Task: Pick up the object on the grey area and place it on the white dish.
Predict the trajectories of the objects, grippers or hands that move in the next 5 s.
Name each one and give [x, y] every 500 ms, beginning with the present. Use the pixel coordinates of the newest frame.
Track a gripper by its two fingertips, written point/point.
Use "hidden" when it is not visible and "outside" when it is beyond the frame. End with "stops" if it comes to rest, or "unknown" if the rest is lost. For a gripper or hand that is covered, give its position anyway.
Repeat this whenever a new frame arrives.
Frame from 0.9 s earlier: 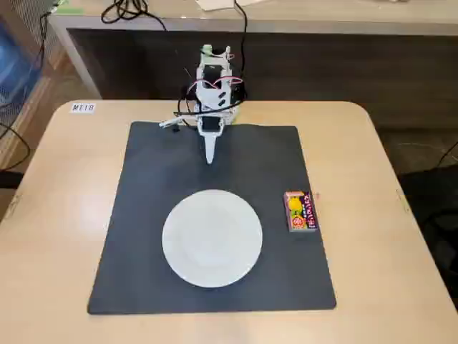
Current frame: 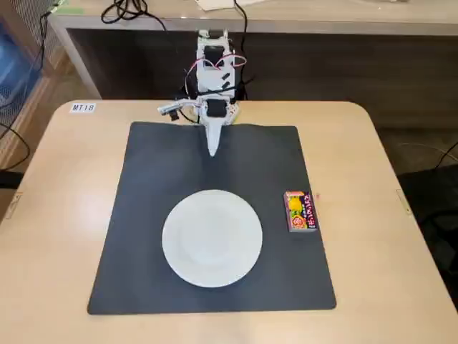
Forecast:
colorful candy box: [301, 211] [301, 211] [301, 211] [301, 211] [301, 211] [301, 211] [301, 211] [301, 212] [292, 213] [276, 216] [251, 220]
gripper: [213, 154]/[213, 154] [252, 174]/[252, 174] [283, 188]/[283, 188] [294, 191]/[294, 191] [293, 190]/[324, 188] [288, 193]/[324, 191] [285, 202]/[316, 201] [288, 207]/[307, 206] [287, 206]/[304, 206] [256, 213]/[273, 217] [215, 216]/[227, 224]

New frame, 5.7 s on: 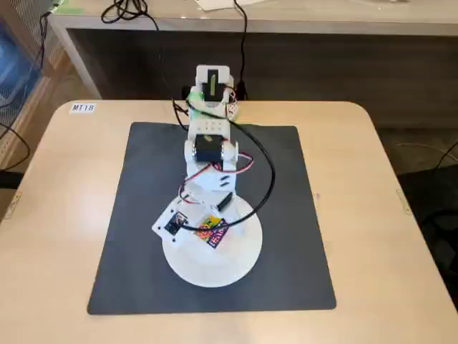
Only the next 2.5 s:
gripper: [208, 212]/[239, 237] [217, 174]/[217, 174] [210, 160]/[210, 160] [208, 164]/[208, 164] stops

